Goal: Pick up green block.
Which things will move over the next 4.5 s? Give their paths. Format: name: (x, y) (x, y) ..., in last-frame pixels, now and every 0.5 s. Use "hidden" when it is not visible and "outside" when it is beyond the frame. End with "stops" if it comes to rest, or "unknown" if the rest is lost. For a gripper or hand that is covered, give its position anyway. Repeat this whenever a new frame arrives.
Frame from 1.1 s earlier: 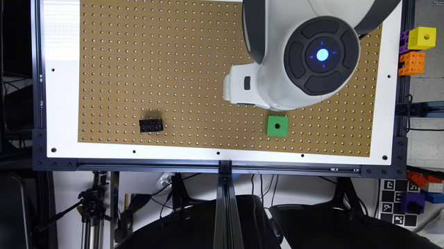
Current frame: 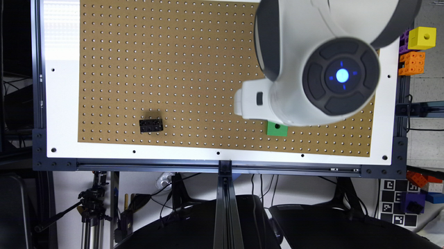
gripper: (276, 114) (280, 122) (275, 121) (281, 125) (281, 128) (280, 127) (279, 127) (280, 127) (284, 127) (290, 126)

